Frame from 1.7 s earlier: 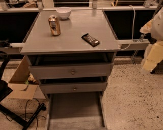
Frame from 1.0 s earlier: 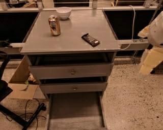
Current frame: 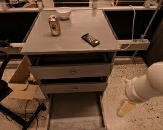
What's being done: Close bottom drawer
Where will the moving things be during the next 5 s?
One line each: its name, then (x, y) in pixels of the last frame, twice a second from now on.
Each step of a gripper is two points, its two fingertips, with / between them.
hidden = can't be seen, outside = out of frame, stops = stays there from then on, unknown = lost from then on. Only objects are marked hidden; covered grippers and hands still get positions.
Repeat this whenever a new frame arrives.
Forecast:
robot gripper with yellow fingers: (119, 116)/(123, 79) (116, 121)/(120, 89) (115, 122)/(119, 99) (115, 122)/(118, 109) (116, 122)/(117, 118) (117, 125)/(118, 124) (116, 126)/(117, 125) (116, 127)/(117, 125) outside outside outside

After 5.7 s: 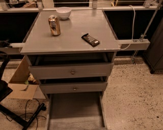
grey wooden drawer with knob: (76, 112) (76, 111) (76, 109) (76, 107) (76, 105) (76, 103) (76, 101) (75, 99) (75, 97) (75, 95) (75, 94)
robot gripper with yellow fingers: outside outside (100, 129)/(100, 129) (98, 127)/(99, 126) (97, 123)/(98, 122) (97, 120)/(97, 119) (97, 117)/(97, 116) (96, 114)/(97, 113) (96, 112)/(97, 111) (96, 109)/(97, 108) (96, 107)/(97, 106)

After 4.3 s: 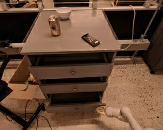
grey wooden drawer with knob: (75, 96) (75, 94) (75, 93) (75, 92) (75, 92) (75, 90) stops
robot gripper with yellow fingers: (96, 110)/(97, 109) (96, 108)/(97, 107) (96, 105)/(97, 104) (96, 104)/(97, 103) (96, 104)/(97, 103) (97, 111)/(99, 98) (97, 111)/(99, 98) (96, 108)/(98, 99) (103, 107)/(104, 102) (114, 107)/(114, 104) (125, 108)/(125, 105)

